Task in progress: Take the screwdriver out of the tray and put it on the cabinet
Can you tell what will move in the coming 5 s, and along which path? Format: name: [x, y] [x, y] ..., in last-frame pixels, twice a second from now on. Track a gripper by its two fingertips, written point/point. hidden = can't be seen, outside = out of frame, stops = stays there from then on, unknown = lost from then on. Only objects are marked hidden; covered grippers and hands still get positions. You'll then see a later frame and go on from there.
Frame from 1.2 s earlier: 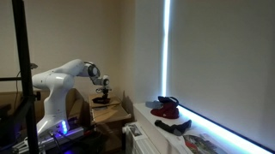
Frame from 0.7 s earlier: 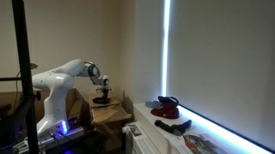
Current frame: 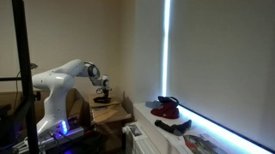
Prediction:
orange screwdriver: [105, 100] [103, 99] [107, 96] [111, 97] [117, 99] [119, 99] [116, 97] [109, 97] [102, 97] [102, 97] [106, 95]
black tray: [102, 100] [101, 100] [102, 100] [104, 99] [108, 99] [110, 98] [109, 98] [108, 98] [103, 98] [102, 98] [105, 99]
gripper: [105, 102]/[106, 101] [105, 100]/[106, 99] [108, 99]/[109, 98] [111, 97]/[112, 95] [118, 100]/[120, 99] [118, 101]/[120, 100] [116, 100]/[118, 100] [109, 95]/[111, 94] [99, 102]/[100, 101] [98, 103]/[99, 102] [105, 97]/[106, 96]

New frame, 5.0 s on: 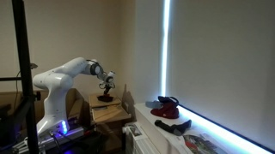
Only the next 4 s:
orange screwdriver: [106, 95] [110, 97] [111, 96] [107, 91] [100, 91] [97, 96] [96, 101] stops
gripper: [105, 97]/[106, 96] [109, 100]/[109, 99] [112, 98]/[113, 97] [107, 91]/[109, 90] [99, 91]/[100, 90] [95, 99]/[96, 98] [95, 102]/[96, 102] [93, 102]/[95, 101] [93, 98]/[96, 95]

